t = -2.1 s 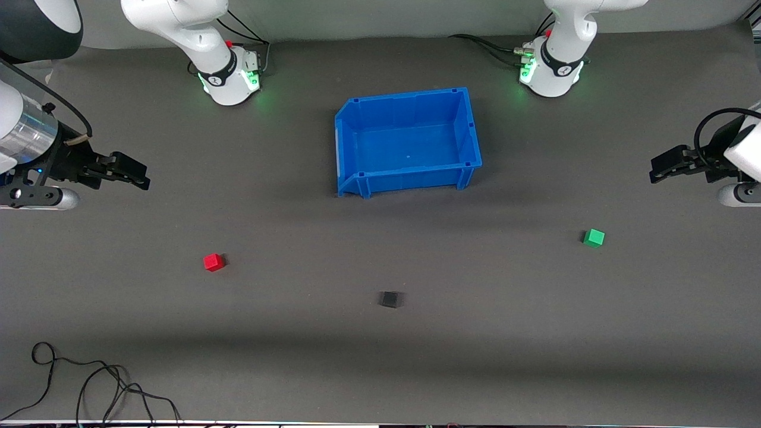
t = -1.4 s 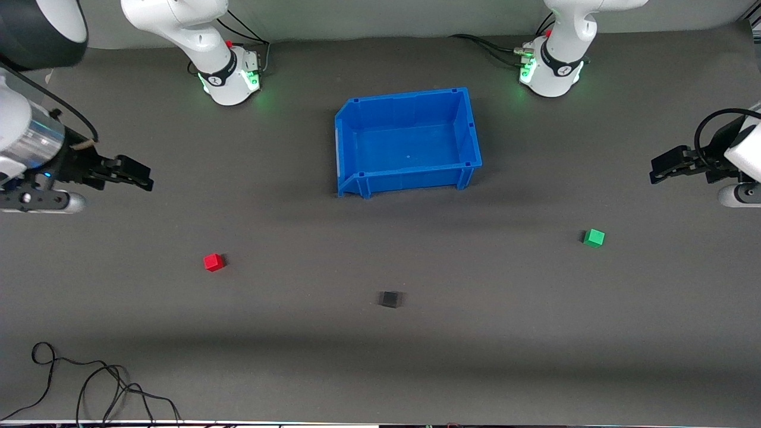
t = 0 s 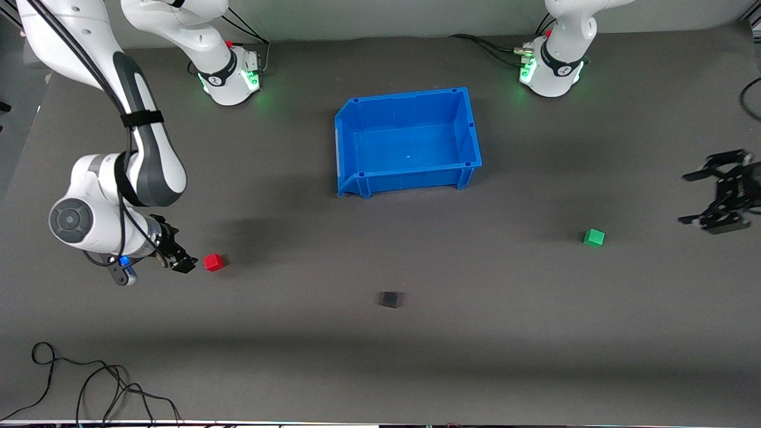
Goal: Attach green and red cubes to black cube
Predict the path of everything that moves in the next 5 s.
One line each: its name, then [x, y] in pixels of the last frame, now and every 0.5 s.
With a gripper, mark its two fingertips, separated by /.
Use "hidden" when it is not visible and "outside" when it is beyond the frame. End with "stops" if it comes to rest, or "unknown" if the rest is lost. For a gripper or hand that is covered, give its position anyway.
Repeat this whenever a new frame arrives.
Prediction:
red cube: [214, 263] [214, 263] [214, 263] [214, 263] [214, 266] [226, 268] [277, 273] [315, 286] [337, 296] [362, 295] [371, 294]
green cube: [593, 238] [593, 238] [593, 238] [593, 238] [593, 238] [599, 245] [582, 276] [520, 291] [476, 301] [442, 301] [427, 302]
robot's left gripper: [680, 219]/[684, 180] [633, 237]/[635, 204] [609, 249]/[611, 220] [600, 253]/[601, 224] [594, 250]/[595, 226] [599, 253]/[599, 242] [583, 285]/[580, 271] [520, 299]/[519, 285] [474, 309]/[473, 295] [442, 309]/[440, 296] [426, 311]/[424, 298]
robot's right gripper: [177, 234]/[195, 261] [193, 238]/[208, 265] [199, 245]/[211, 272] [205, 252]/[214, 280] [211, 264]/[215, 275] [224, 263]/[227, 276] [274, 268]/[275, 282] [316, 281]/[315, 296] [337, 292]/[335, 307] [360, 290]/[358, 303] [370, 289]/[368, 303]

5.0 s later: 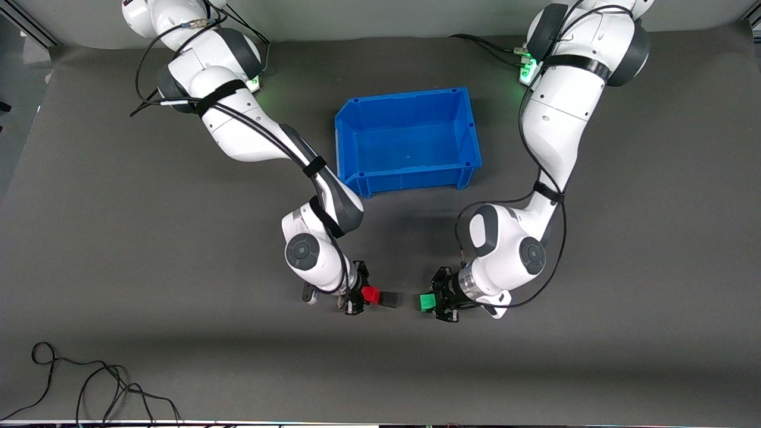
green cube: [428, 302] [412, 297] [406, 293] [403, 291] [405, 297] stops
robot's left gripper: [427, 311]/[425, 298] [412, 306]/[411, 293] [405, 301]/[403, 289] [403, 300]/[401, 287] [406, 306]/[403, 293] [407, 308]/[402, 291] [415, 309]/[412, 277] [473, 288]/[486, 256] [556, 259]/[581, 233] [612, 219]/[648, 202] [635, 199]/[683, 199]
robot's right gripper: [369, 289]/[368, 303] [376, 285]/[374, 298] [374, 286]/[373, 299] [371, 289]/[369, 302] [371, 293]/[369, 307] [368, 278]/[365, 311] [348, 267]/[349, 303] [268, 250]/[281, 287] [195, 231]/[223, 258] [116, 186]/[154, 196] [64, 160]/[110, 164]

